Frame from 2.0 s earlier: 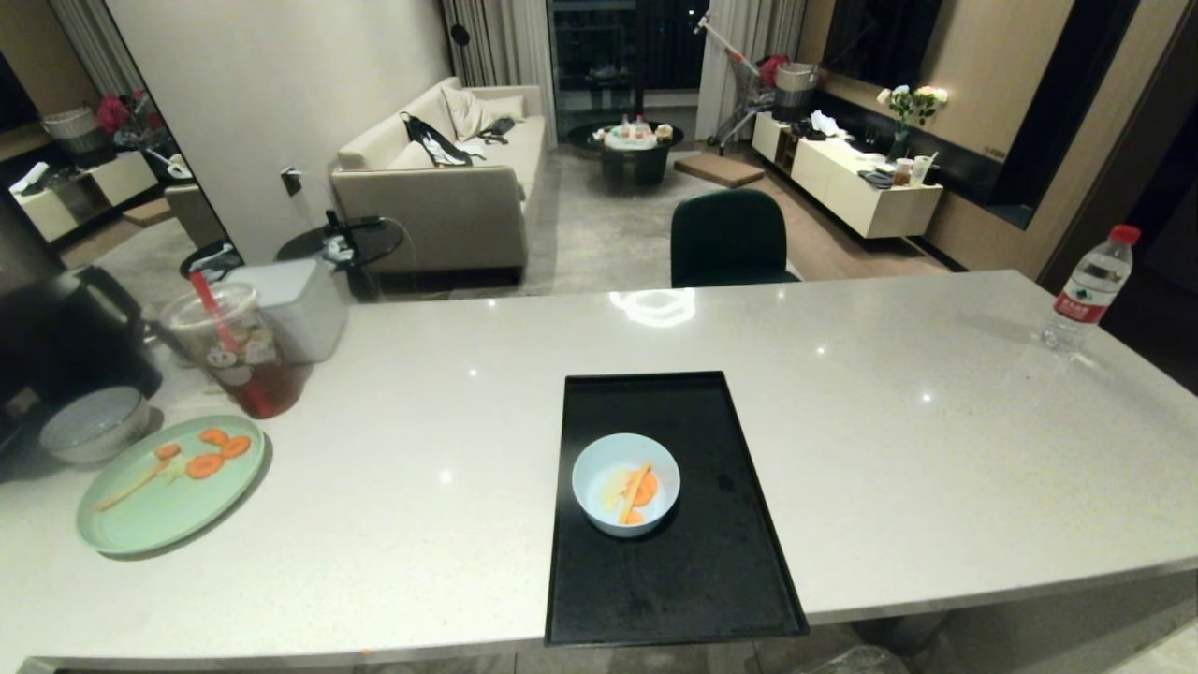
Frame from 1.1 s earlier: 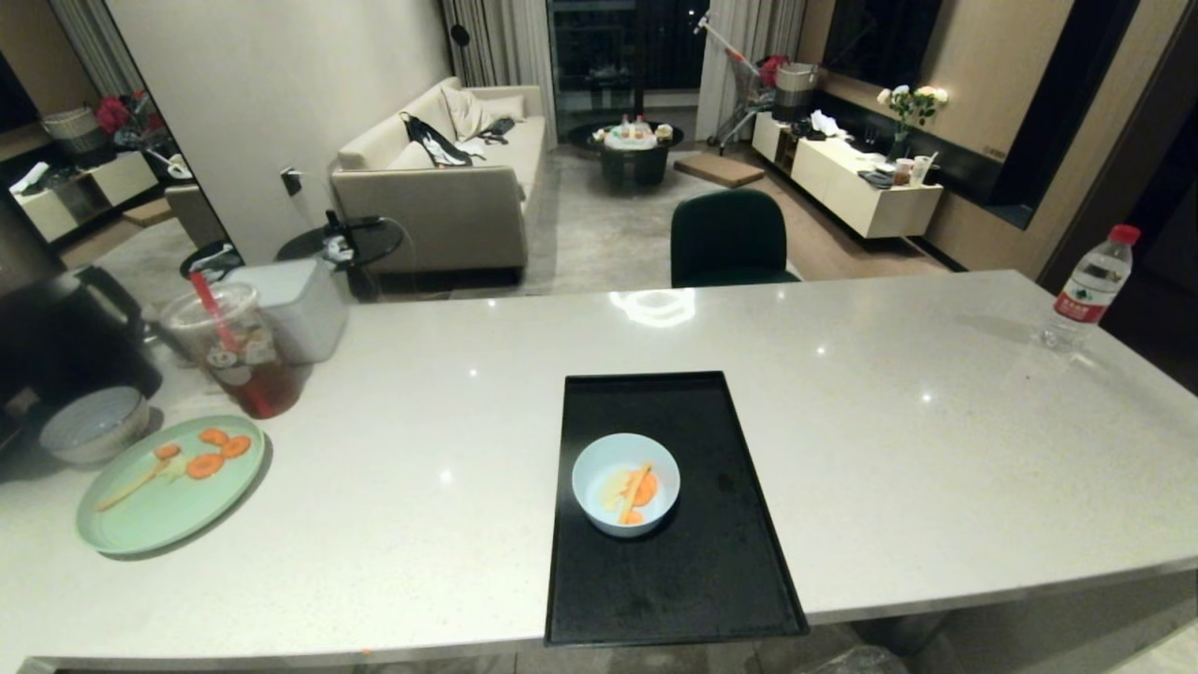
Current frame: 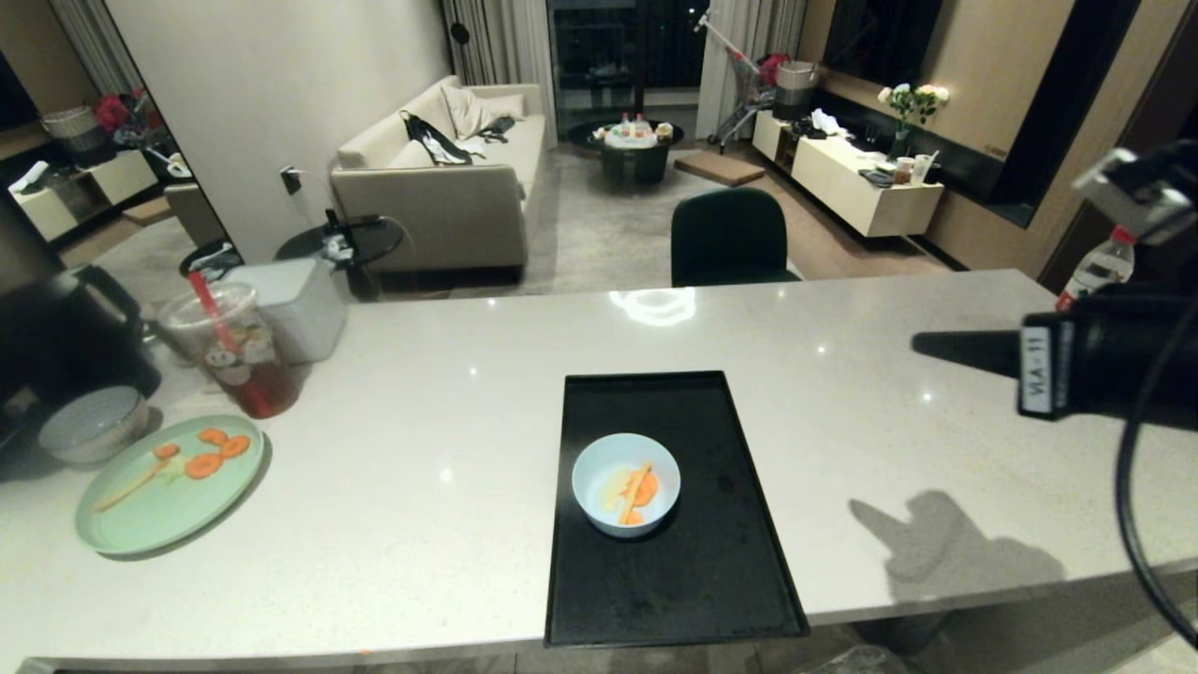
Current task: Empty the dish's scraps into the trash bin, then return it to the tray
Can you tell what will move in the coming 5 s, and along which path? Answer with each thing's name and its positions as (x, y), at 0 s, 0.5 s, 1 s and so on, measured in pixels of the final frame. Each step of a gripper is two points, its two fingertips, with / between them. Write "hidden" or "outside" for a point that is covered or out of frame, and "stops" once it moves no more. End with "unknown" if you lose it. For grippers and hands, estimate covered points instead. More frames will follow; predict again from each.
light blue bowl with food scraps: (625, 485) (625, 485) (625, 485) (625, 485) (623, 490) (619, 500) (620, 504) (640, 478) (702, 520) (803, 618) (891, 666)
robot's right gripper: (922, 344)/(924, 344) (729, 395)/(765, 398) (665, 416)/(732, 422) (641, 457)/(717, 461) (631, 474)/(700, 476) (663, 492)/(665, 492) (667, 493)/(670, 493) (685, 467)/(687, 467) (757, 502)/(760, 502) (866, 610)/(870, 610) outside

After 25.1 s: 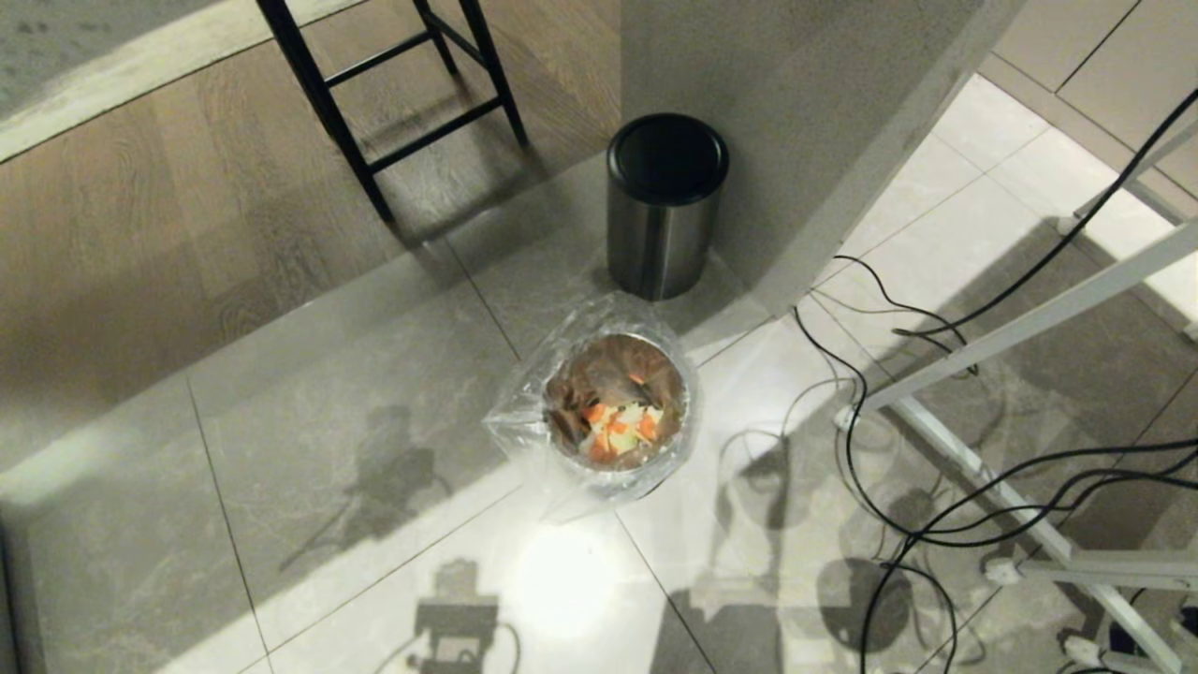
light blue bowl with food scraps: hidden hidden hidden hidden hidden (915, 404) (811, 333) (714, 308) (662, 305) (640, 302) (620, 301)
robot's right gripper: outside outside outside outside (1036, 545)/(1040, 547) (986, 406)/(990, 406) (861, 331)/(864, 332) (762, 301)/(766, 301) (707, 286)/(711, 285) (676, 256)/(678, 254) (651, 247)/(653, 244)

